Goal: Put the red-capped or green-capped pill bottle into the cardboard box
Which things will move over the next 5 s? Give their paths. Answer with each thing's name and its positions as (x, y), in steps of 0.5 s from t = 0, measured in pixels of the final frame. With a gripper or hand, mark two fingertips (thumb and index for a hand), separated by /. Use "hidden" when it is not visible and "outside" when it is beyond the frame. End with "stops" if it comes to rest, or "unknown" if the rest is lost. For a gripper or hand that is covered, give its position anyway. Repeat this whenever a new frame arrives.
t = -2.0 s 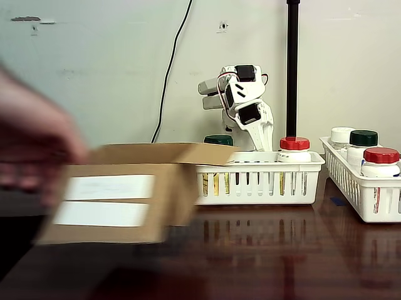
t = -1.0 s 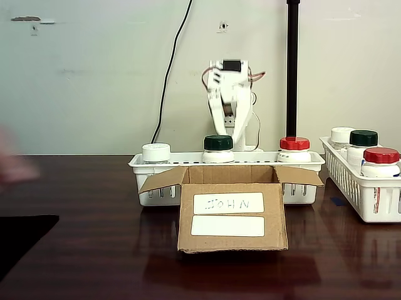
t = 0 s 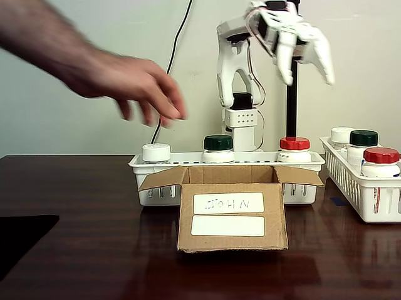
green-capped pill bottle: (218, 167) (221, 145) (217, 141) (207, 186) stops
white robot gripper: (289, 84)/(331, 84) (365, 134)/(395, 131) (375, 154)/(398, 148) (359, 162)/(396, 157) (365, 167)/(400, 161) (369, 166)/(399, 159) (366, 151)/(398, 147) (361, 133)/(396, 131) (357, 116)/(395, 116) (364, 146)/(400, 143) (363, 170)/(400, 163)
human hand: (179, 116)/(185, 118) (227, 122)/(237, 117) (220, 118)/(233, 115) (203, 157)/(222, 148) (194, 143)/(214, 129) outside outside outside outside outside outside

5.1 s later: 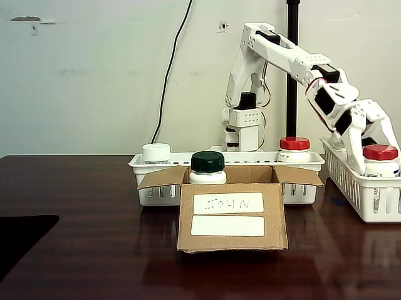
cardboard box labeled JOHN: (232, 208) (232, 208) (232, 208) (232, 208) (232, 208) (230, 208) (227, 208) (217, 207) (202, 202) hidden hidden
green-capped pill bottle: (208, 188) (208, 188) (208, 188) (209, 188) (209, 187) (207, 187) (202, 188) (195, 187) (182, 179) hidden hidden
red-capped pill bottle: (380, 181) (380, 180) (374, 144) (326, 111) (252, 96) (248, 140) (241, 157) (235, 189) (224, 186) hidden hidden
white robot gripper: (363, 174)/(400, 167) (372, 173)/(400, 166) (373, 133)/(400, 129) (319, 99)/(352, 97) (232, 82)/(273, 82) (226, 130)/(270, 129) (218, 138)/(263, 137) (225, 125)/(266, 126) (260, 82)/(270, 83) (257, 92)/(266, 93) (254, 103)/(262, 103)
human hand: outside outside (9, 159)/(18, 191) (64, 164)/(67, 189) (155, 173)/(150, 186) (153, 168)/(148, 182) (150, 168)/(145, 182) (144, 169)/(139, 182) (131, 161)/(128, 174) outside outside

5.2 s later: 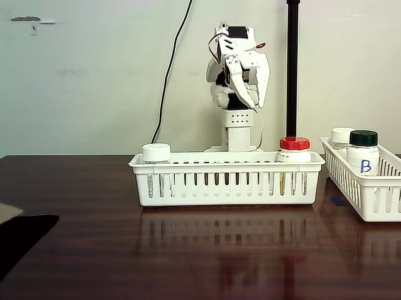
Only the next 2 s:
white robot gripper: (253, 107)/(261, 107) (254, 147)/(261, 148) (271, 156)/(283, 154) (273, 158)/(281, 156) (274, 159)/(279, 156)

